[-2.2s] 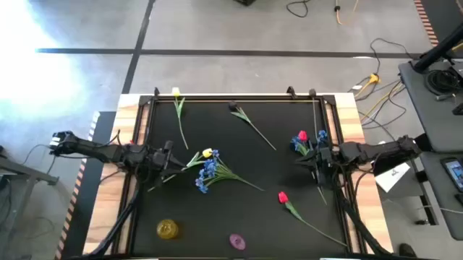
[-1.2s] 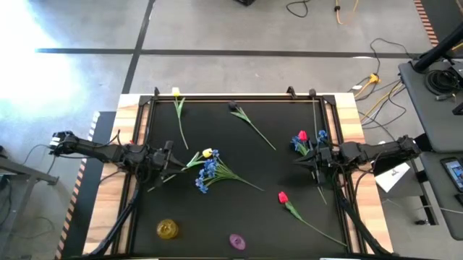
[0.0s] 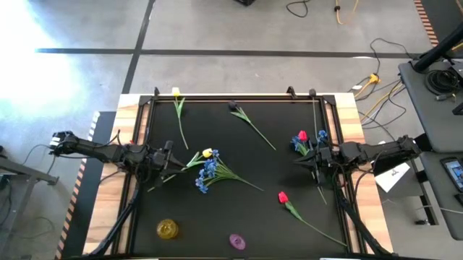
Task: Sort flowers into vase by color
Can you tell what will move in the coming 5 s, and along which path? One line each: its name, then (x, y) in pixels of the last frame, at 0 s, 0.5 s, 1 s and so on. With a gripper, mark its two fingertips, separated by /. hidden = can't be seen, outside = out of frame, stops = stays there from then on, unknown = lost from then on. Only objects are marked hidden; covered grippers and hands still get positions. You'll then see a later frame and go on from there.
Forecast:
right gripper: (293, 163)/(294, 161) (294, 161)/(295, 159) (298, 160)/(299, 158) (302, 158)/(302, 156) (306, 157)/(307, 154) (303, 164)/(303, 161) (296, 169)/(295, 165) (285, 166)/(283, 163) (282, 137)/(279, 133) (301, 118)/(297, 113) (309, 121)/(308, 114)

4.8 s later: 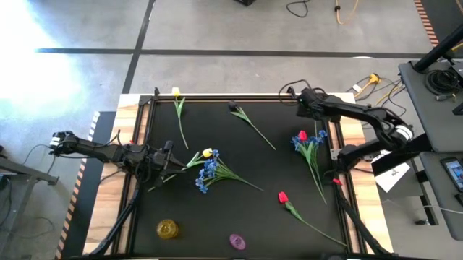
dark purple tulip with bare stem: (315, 118) (315, 118) (310, 111) (295, 97) (270, 122) (244, 175) (227, 211) (225, 220) (224, 230) (218, 222) (217, 219)
blue flower bunch: (310, 153) (310, 153) (301, 151) (298, 150) stops
red tulip: (311, 165) (311, 165) (304, 164) stops
left gripper: (187, 166)/(184, 171) (187, 162)/(185, 168) (171, 144)/(170, 149) (170, 136)/(169, 140) (178, 149)/(177, 153) (187, 173)/(185, 178) (192, 191)/(189, 195) (189, 198)/(187, 202) (187, 206)/(185, 209) stops
right gripper: (307, 121)/(304, 113) (311, 121)/(314, 115) (307, 114)/(310, 111) (291, 113)/(294, 112) (268, 141)/(270, 140) (246, 186)/(247, 183) (232, 216)/(232, 213) (229, 225)/(229, 222) (226, 233)/(226, 231) (221, 225)/(222, 223) (220, 222)/(221, 220)

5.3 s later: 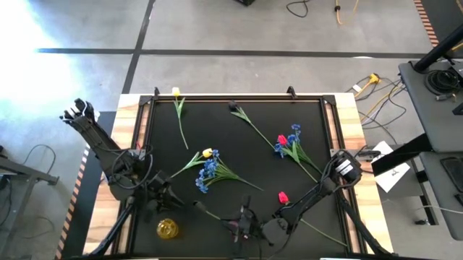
dark purple tulip with leaves: (250, 123) (250, 123) (250, 123) (250, 123) (250, 123) (250, 123) (250, 123) (240, 155) (230, 187) (225, 208) (225, 211)
left gripper: (184, 204)/(182, 207) (181, 192)/(178, 196) (179, 182)/(177, 186) (183, 179)/(181, 183) (184, 176)/(183, 180) (184, 165)/(183, 170) (183, 154)/(183, 160) (183, 159)/(182, 164) (184, 164)/(182, 169) (182, 167)/(180, 172) (179, 169)/(177, 173)
right gripper: (220, 221)/(221, 218) (236, 211)/(238, 202) (248, 196)/(249, 183) (244, 161)/(242, 148) (242, 130)/(246, 118) (244, 125)/(247, 118) (245, 119)/(247, 118) (236, 152)/(237, 151) (226, 186)/(227, 183) (221, 207)/(222, 204) (223, 211)/(225, 205)

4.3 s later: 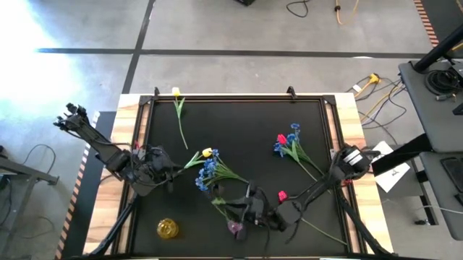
left gripper: (184, 167)/(182, 172) (180, 168)/(178, 173) (177, 170)/(175, 174) (173, 170)/(171, 175) (172, 173)/(171, 177) (176, 178)/(174, 183) (177, 182)/(174, 186) (177, 183)/(174, 188) (176, 181)/(173, 185) (172, 173)/(170, 177) (167, 165)/(166, 170)
right gripper: (221, 206)/(221, 203) (223, 209)/(224, 204) (225, 213)/(226, 206) (237, 216)/(240, 206) (260, 218)/(266, 204) (278, 215)/(287, 203) (284, 209)/(290, 202) (284, 207)/(288, 203) (265, 199)/(269, 190) (239, 187)/(241, 176) (226, 179)/(229, 172)

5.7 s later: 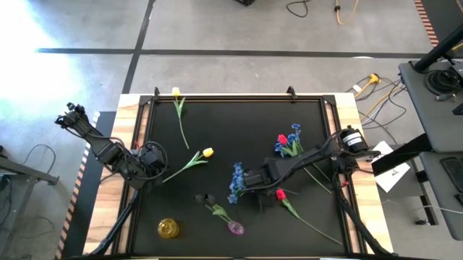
blue flower bunch: (254, 183) (257, 181) (252, 184) (248, 192) (245, 200) (238, 207) (235, 211) (231, 214) stops
left gripper: (164, 162)/(163, 167) (164, 162)/(163, 167) (166, 163)/(164, 168) (170, 165)/(169, 169) (174, 166)/(173, 170) (175, 166)/(174, 170) (176, 166)/(175, 170) (176, 166)/(175, 170) (176, 166)/(175, 170) (174, 166)/(173, 169) (171, 165)/(170, 169)
right gripper: (255, 186)/(256, 182) (258, 183)/(258, 180) (253, 187)/(254, 183) (255, 195)/(255, 191) (256, 203)/(257, 199) (247, 211)/(248, 207) (245, 213)/(245, 209) (237, 216)/(238, 212) (234, 219)/(236, 210) (244, 219)/(247, 204) (266, 211)/(267, 195)

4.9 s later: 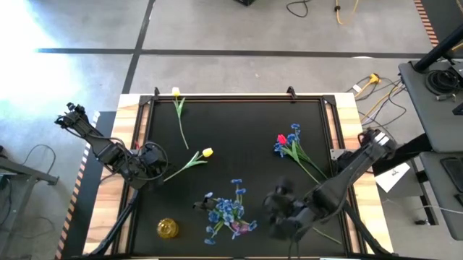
blue flower bunch: (297, 149) (297, 149) (297, 149) (296, 147) (287, 136) (279, 126) (276, 125) (272, 127) (267, 146) (262, 173) (261, 238)
red tulip: (301, 163) (301, 163) (301, 163) (299, 161) (291, 153) (284, 148) (277, 160) (270, 171) (263, 175) (258, 179) (258, 179)
left gripper: (171, 165)/(169, 169) (173, 166)/(171, 170) (174, 168)/(172, 173) (179, 161)/(177, 166) (179, 155)/(178, 160) (178, 149)/(177, 155) (174, 141)/(171, 151) (172, 136)/(169, 149) (179, 144)/(176, 156) (186, 156)/(182, 168) (189, 188)/(182, 197)
right gripper: (260, 219)/(263, 203) (283, 180)/(283, 167) (289, 159)/(295, 149) (295, 158)/(301, 151) (291, 150)/(295, 145) (287, 143)/(290, 140) (284, 142)/(287, 138) (280, 143)/(282, 139) (271, 157)/(273, 153) (266, 181)/(266, 177) (270, 244)/(270, 240)

